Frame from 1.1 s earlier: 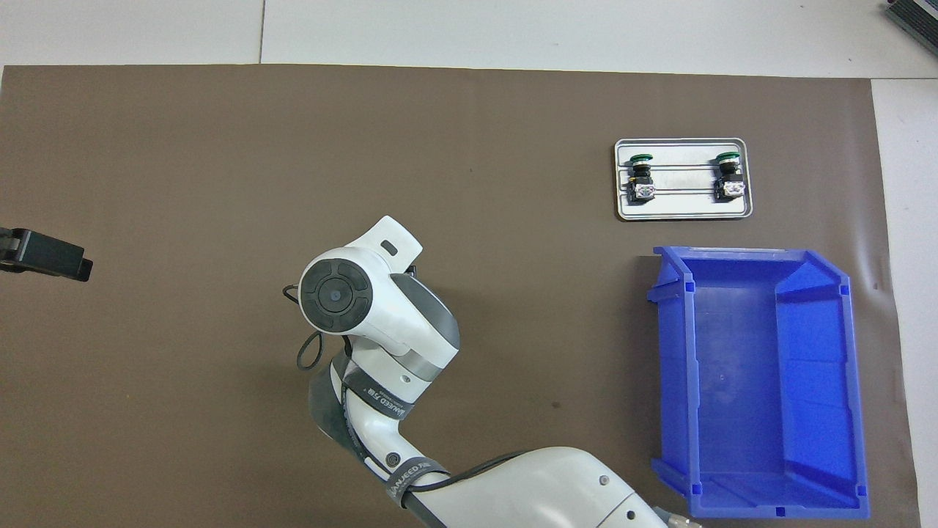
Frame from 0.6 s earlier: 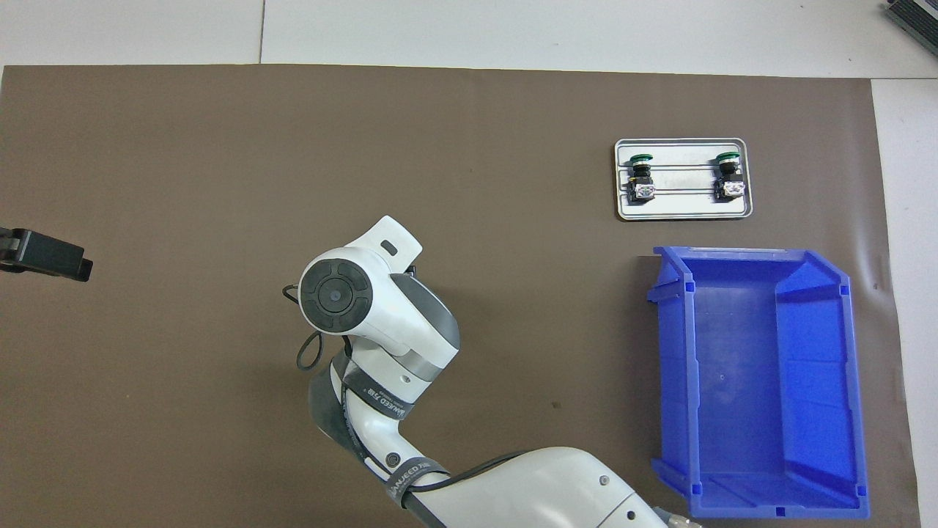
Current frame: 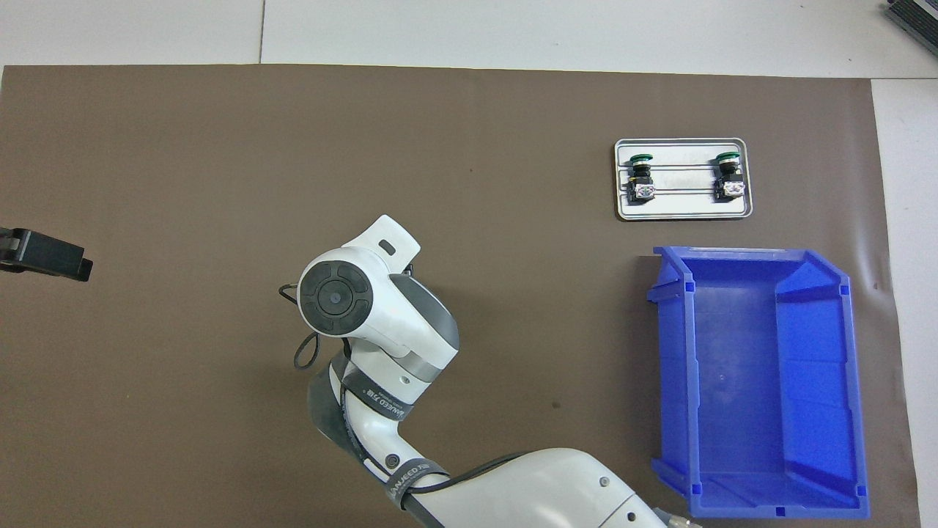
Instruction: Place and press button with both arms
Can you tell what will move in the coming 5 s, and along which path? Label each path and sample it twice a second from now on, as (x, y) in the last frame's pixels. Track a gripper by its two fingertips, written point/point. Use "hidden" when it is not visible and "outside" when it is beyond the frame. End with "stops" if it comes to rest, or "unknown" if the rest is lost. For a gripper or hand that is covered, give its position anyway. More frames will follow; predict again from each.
green push button: hidden hidden hidden hidden (623, 153) (723, 207) (753, 269) (745, 287) (733, 292) (724, 296) (723, 296)
robot's right gripper: (390, 269)/(350, 270) (383, 270)/(359, 270) (380, 263)/(356, 264) (442, 202)/(414, 198) (606, 148)/(576, 145) (737, 195)/(709, 197) (770, 263)/(746, 267) (751, 281)/(728, 285) (742, 285)/(720, 288) (743, 287)/(718, 291) (769, 266)/(717, 269)

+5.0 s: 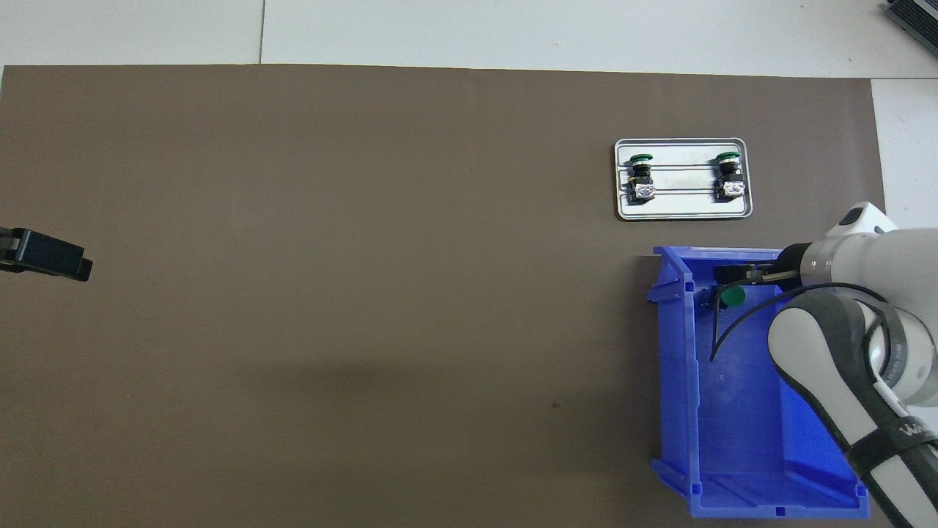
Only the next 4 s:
robot's right gripper: (767, 270)/(716, 274) (807, 239)/(748, 239) (882, 239)/(810, 238) outside/(876, 253) outside/(881, 263) outside/(881, 263) outside/(871, 264) stops

